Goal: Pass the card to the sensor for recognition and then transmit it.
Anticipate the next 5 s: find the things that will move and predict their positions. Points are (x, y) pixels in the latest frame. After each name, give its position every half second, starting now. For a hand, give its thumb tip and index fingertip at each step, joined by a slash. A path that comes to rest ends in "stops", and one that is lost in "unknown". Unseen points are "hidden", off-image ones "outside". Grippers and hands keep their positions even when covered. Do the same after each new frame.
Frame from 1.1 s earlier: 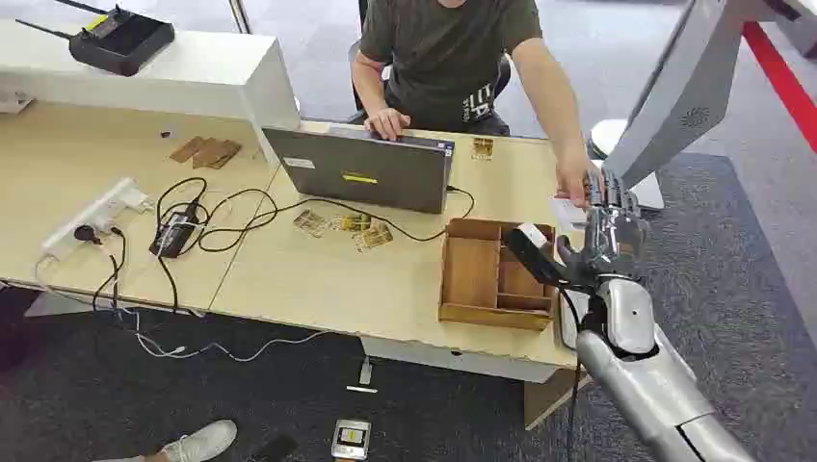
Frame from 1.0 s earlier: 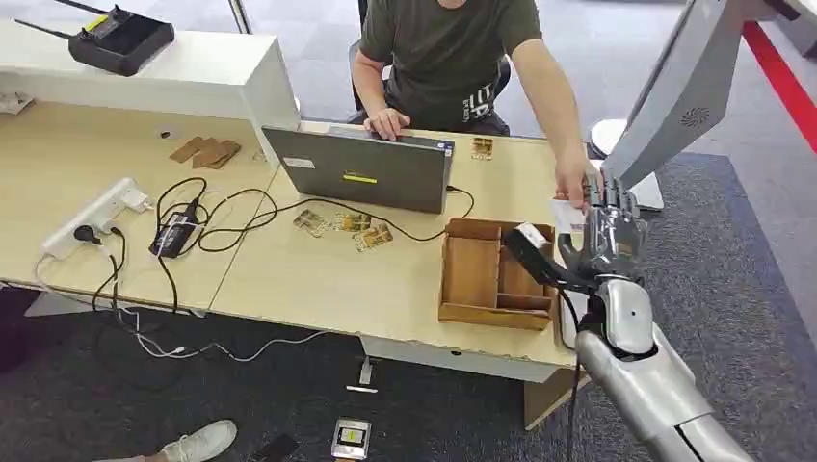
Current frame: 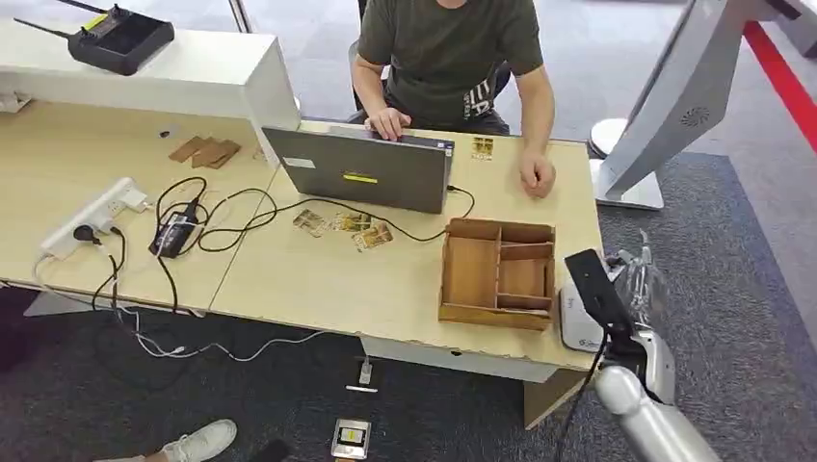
white ID card: (610, 273) (610, 303) (606, 310) (592, 282) (580, 257) (579, 237) (577, 218) (529, 137) (513, 132) (511, 153) (512, 151)
robot hand: (605, 272)/(620, 255) (607, 305)/(621, 290) (605, 313)/(618, 297) (590, 284)/(604, 265) (577, 260)/(592, 241) (579, 248)/(593, 225) (580, 235)/(595, 209) (568, 250)/(601, 191) (521, 307)/(543, 219) (497, 339)/(512, 261) (496, 342)/(514, 270)
human hand on the right: (525, 180)/(532, 191) (522, 183)/(529, 194) (520, 185)/(527, 195) (519, 186)/(526, 195) (525, 189)/(533, 198) (545, 197)/(554, 205) (566, 204)/(576, 212) (524, 136)/(526, 146) (510, 125)/(516, 134) (504, 138)/(512, 144) (507, 146)/(513, 153)

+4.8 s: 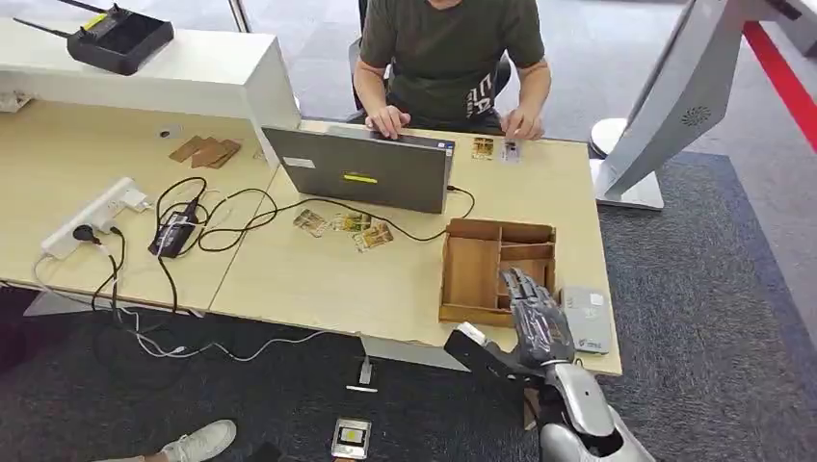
brown printed card: hidden hidden hidden hidden hidden (517, 317) (518, 308) (516, 286) (508, 245) (499, 227) (491, 204)
robot hand: (490, 346)/(506, 272) (506, 336)/(526, 268) (514, 338)/(535, 272) (511, 337)/(533, 271) (514, 330)/(529, 282) (521, 319)/(520, 302) (520, 311)/(522, 289) (519, 287)/(522, 263) (510, 247)/(511, 223) (505, 238)/(509, 212) (503, 228)/(508, 199)
human hand on the right: (507, 133)/(513, 139) (508, 165)/(512, 175) (507, 165)/(512, 175) (507, 165)/(512, 175) (507, 165)/(512, 175) (507, 165)/(512, 175) (507, 165)/(512, 175) (508, 165)/(513, 175) (504, 148)/(511, 163) (484, 192)/(498, 210) (487, 195)/(495, 213)

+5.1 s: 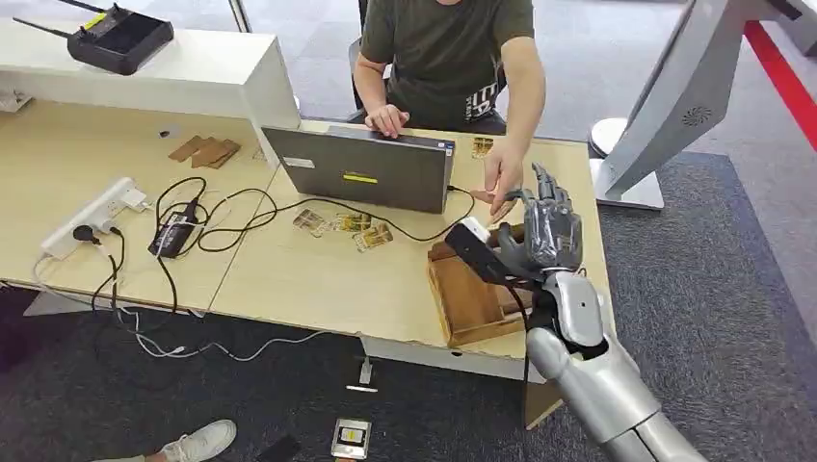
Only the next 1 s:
brown printed card: (489, 199) (522, 139) (516, 153)
robot hand: (503, 226)/(508, 195) (588, 257)/(666, 217) outside
human hand on the right: (489, 193)/(495, 211) (520, 129)/(527, 139) (520, 142)/(526, 152)

